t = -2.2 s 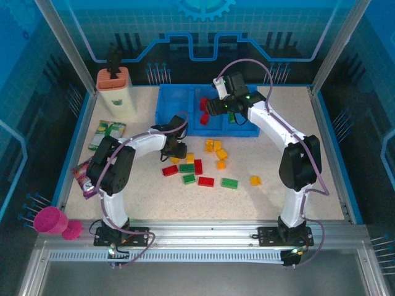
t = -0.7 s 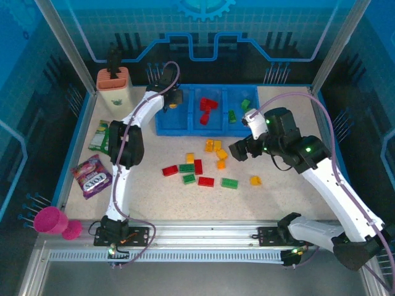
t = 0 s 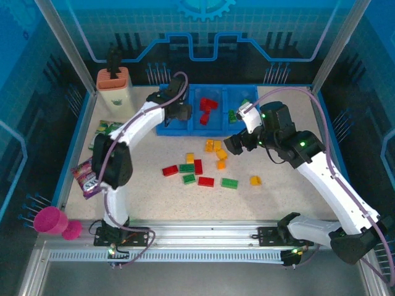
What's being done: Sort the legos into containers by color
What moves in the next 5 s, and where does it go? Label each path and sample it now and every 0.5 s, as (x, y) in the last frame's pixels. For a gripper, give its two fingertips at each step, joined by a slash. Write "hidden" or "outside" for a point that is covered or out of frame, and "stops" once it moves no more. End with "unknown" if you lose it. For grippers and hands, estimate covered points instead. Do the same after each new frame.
yellow lego brick: (190, 158) (190, 158) (190, 158) hidden hidden hidden hidden (175, 104) stops
robot's left gripper: (171, 111)/(185, 113) (176, 148)/(190, 149) (182, 156)/(195, 156) (184, 158)/(196, 158) (187, 158)/(193, 158) (178, 112)/(184, 111) (175, 100)/(181, 100) (166, 96)/(178, 95) (193, 116)/(208, 116) (212, 151)/(225, 147) (217, 153)/(229, 149)

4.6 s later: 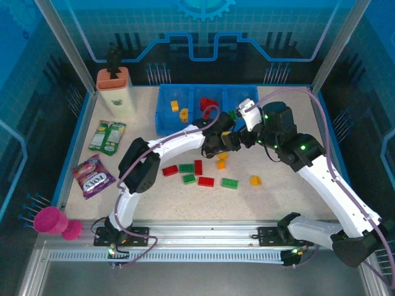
yellow lego brick: (222, 154) (223, 155) (222, 155) hidden hidden hidden (173, 113) stops
robot's left gripper: (214, 152)/(227, 148) (218, 153)/(230, 149) (218, 157)/(227, 154) (212, 160)/(219, 158) (183, 117)/(190, 115) (170, 98)/(176, 96) (169, 98)/(181, 95) (168, 70)/(183, 68) (158, 86)/(175, 86) (155, 93)/(173, 93) (152, 99)/(170, 100)
robot's right gripper: (225, 133)/(244, 117) (226, 135)/(245, 119) (225, 135)/(245, 119) (226, 134)/(246, 118) (227, 134)/(247, 118) (228, 133)/(249, 118) (248, 146)/(272, 142) (247, 177)/(267, 181) (248, 179)/(263, 182) (251, 183)/(260, 184) (247, 170)/(255, 171)

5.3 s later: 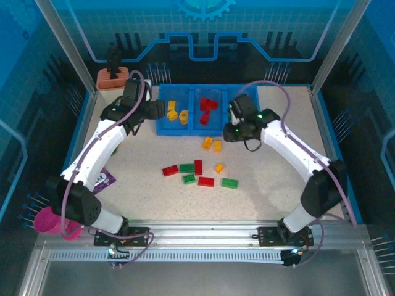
robot's left gripper: (141, 106)/(160, 106) (130, 123)/(149, 122) (133, 138)/(152, 136) (159, 146)/(177, 147) (188, 151)/(205, 155) (210, 160)/(224, 166) (214, 162)/(225, 168) (214, 167)/(221, 170) (212, 162)/(216, 164) (175, 112)/(181, 112) (168, 103)/(173, 103)
robot's right gripper: (228, 136)/(235, 135) (183, 117)/(189, 115) (175, 113)/(181, 110) (172, 113)/(182, 107) (182, 95)/(194, 87) (229, 113)/(248, 103) (241, 126)/(262, 117) (241, 124)/(263, 115) (240, 125)/(261, 115) (232, 125)/(253, 114) (230, 125)/(251, 115)

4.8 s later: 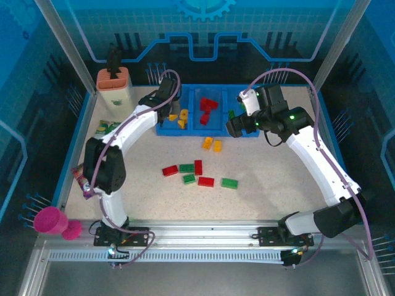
robot's left gripper: (166, 104)/(171, 105) (169, 102)/(174, 102) (166, 99)/(177, 99) (190, 125)/(203, 130) (194, 146)/(206, 151) (199, 144)/(211, 149) (200, 142)/(211, 146) (204, 144)/(211, 146) (197, 149)/(203, 151) (177, 118)/(184, 120) (172, 101)/(178, 101)

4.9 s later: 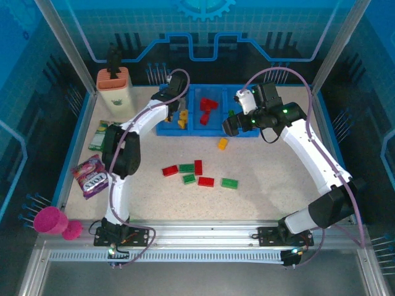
robot's left gripper: (170, 101)/(177, 101) (173, 98)/(178, 98) (168, 100)/(179, 100) (189, 127)/(201, 131) (208, 144)/(221, 147) (217, 141)/(230, 145) (222, 140)/(233, 144) (223, 142)/(229, 143) (204, 141)/(211, 143) (176, 108)/(183, 109) (174, 99)/(180, 99)
robot's right gripper: (227, 126)/(247, 117) (227, 125)/(247, 116) (226, 125)/(246, 116) (226, 125)/(246, 116) (227, 125)/(247, 115) (229, 123)/(250, 113) (229, 123)/(250, 113) (229, 123)/(250, 114) (229, 123)/(249, 114) (229, 131)/(248, 120) (227, 170)/(237, 149)

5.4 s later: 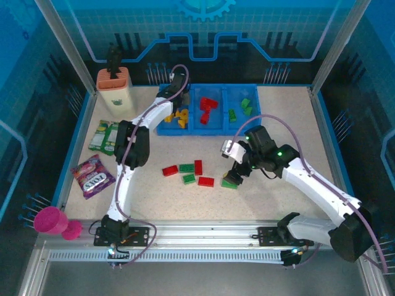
long green lego brick: (230, 183) (230, 183) (230, 183) (231, 183) (231, 182) hidden hidden hidden (235, 109) stops
robot's left gripper: (176, 96)/(182, 96) (173, 97)/(183, 98) (159, 78)/(173, 78) (132, 85)/(150, 87) (127, 98)/(148, 103) (119, 99)/(145, 107) (117, 98)/(144, 106) (116, 98)/(143, 106) (112, 98)/(140, 106) stops
robot's right gripper: (225, 175)/(233, 153) (226, 183)/(229, 161) (230, 193)/(231, 171) (230, 192)/(230, 180) (231, 184)/(231, 178) (238, 118)/(241, 112) (241, 106)/(244, 102) (238, 103)/(246, 94) (226, 123)/(230, 110) (205, 185)/(202, 171) (193, 195)/(189, 182)

